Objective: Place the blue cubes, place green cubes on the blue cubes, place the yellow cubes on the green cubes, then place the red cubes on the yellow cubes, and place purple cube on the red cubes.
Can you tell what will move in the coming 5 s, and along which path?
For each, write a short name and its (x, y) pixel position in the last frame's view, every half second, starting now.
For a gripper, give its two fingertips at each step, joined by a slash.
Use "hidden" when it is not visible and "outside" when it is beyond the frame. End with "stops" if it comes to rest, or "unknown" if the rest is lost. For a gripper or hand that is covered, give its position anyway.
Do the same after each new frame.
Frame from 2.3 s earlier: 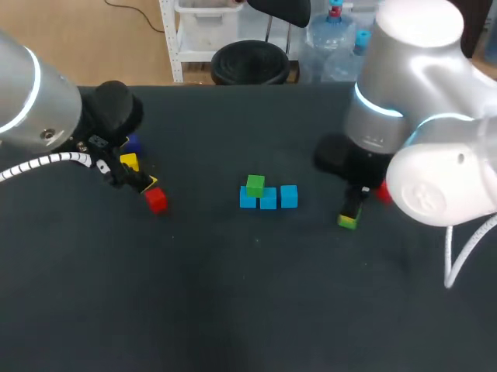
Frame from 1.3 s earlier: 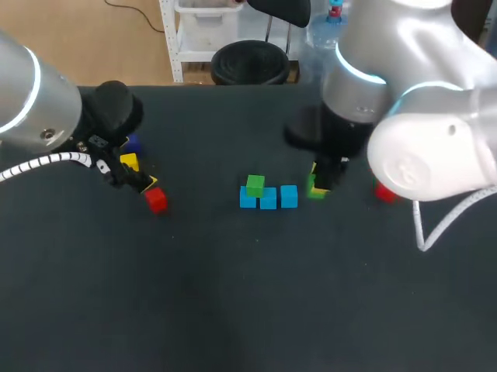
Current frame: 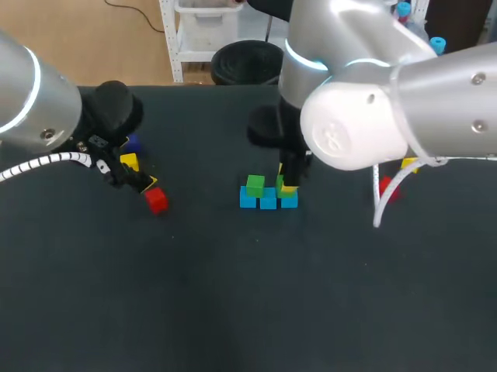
robot's right gripper: (288, 189)/(286, 177) (284, 188)/(282, 176) (283, 189)/(281, 177) (283, 189)/(281, 178) (282, 189)/(280, 178) (282, 199)/(277, 167) (278, 193)/(274, 158) (281, 188)/(278, 152) (311, 175)/(318, 139) (340, 178)/(357, 142) (362, 185)/(382, 152)

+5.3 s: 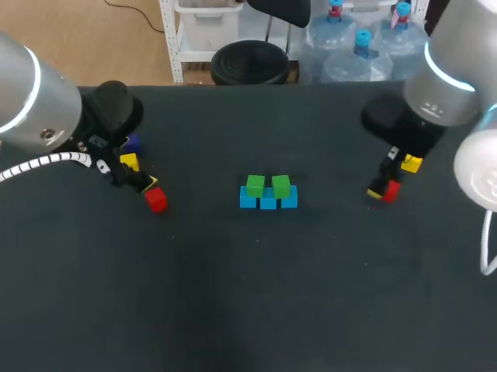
red cube: (388, 189) (388, 189) (388, 189) (385, 189) (368, 180) (351, 170) (331, 168) (309, 169) (289, 171) (279, 172) (273, 177)
robot's right gripper: (375, 193)/(394, 160) (382, 196)/(401, 166) (381, 197)/(399, 172) (383, 199)/(397, 179) (385, 190)/(390, 181) (360, 174)/(362, 163) (326, 173)/(326, 160) (301, 173)/(298, 161) (291, 174)/(288, 164) (282, 173)/(279, 163) (275, 181)/(273, 171)

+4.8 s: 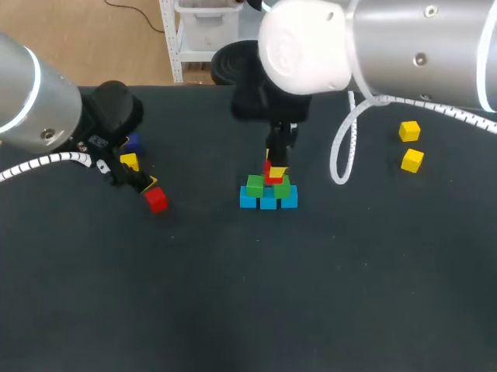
red cube: (273, 172) (272, 179) (270, 179) (268, 177) (267, 176) (268, 174) (267, 174) (267, 174) (267, 174) (273, 170) (300, 152)
robot's right gripper: (275, 176)/(273, 165) (275, 184)/(273, 174) (272, 183)/(269, 173) (270, 181)/(267, 171) (269, 179)/(267, 169) (270, 176)/(267, 166) (270, 177)/(268, 167) (269, 178)/(267, 169) (269, 178)/(267, 169) (269, 174)/(266, 164) (293, 146)/(293, 136)

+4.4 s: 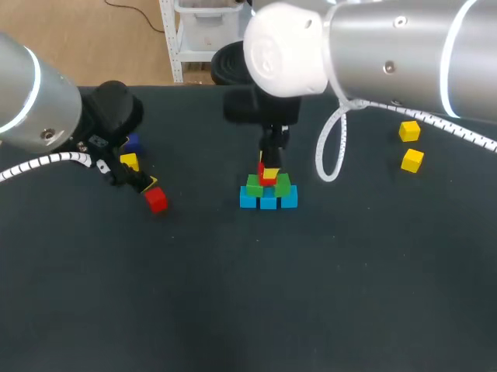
red cube: (267, 174) (294, 155) (320, 149) (336, 158) (338, 165) (337, 169) stops
robot's right gripper: (269, 176)/(266, 167) (284, 151)/(283, 141) (324, 155)/(326, 145) (335, 160)/(338, 150) (339, 169)/(342, 159) (338, 172)/(340, 162) (340, 174)/(342, 164) (338, 173)/(341, 162) (335, 181)/(343, 154) stops

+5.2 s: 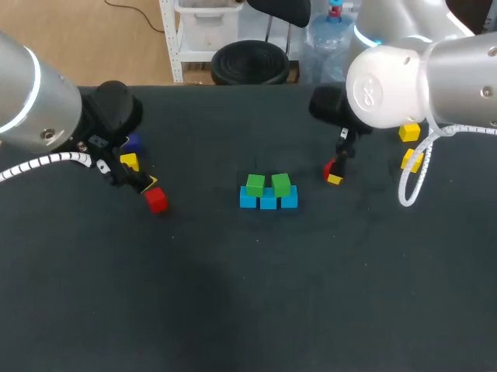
robot's right gripper: (335, 181)/(343, 154) (335, 181)/(343, 154) (335, 181)/(343, 154) (335, 185)/(340, 157) (337, 176)/(340, 147) (353, 176)/(361, 147) (366, 179)/(376, 152) (389, 172)/(401, 144) (405, 174)/(419, 148) (409, 176)/(423, 151) (405, 178)/(419, 152)

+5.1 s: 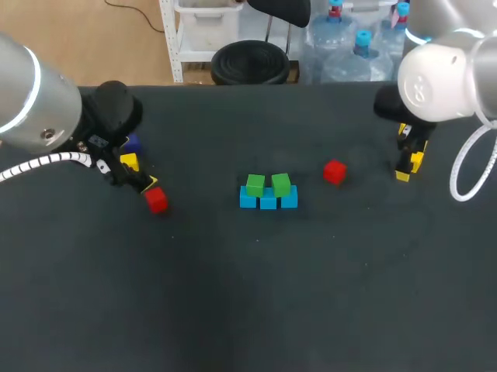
yellow cube: (412, 160) (412, 160) (412, 160) (412, 160) (412, 160) (412, 160) (413, 157) (410, 155) (405, 153) (385, 147) (363, 143)
robot's right gripper: (405, 179)/(419, 153) (403, 179)/(417, 153) (406, 174)/(417, 147) (407, 175)/(413, 146) (412, 173)/(420, 144) (409, 161)/(415, 141) (410, 159)/(414, 145) (409, 159)/(412, 150) (401, 156)/(403, 147) (382, 150)/(384, 140) (358, 145)/(360, 135)

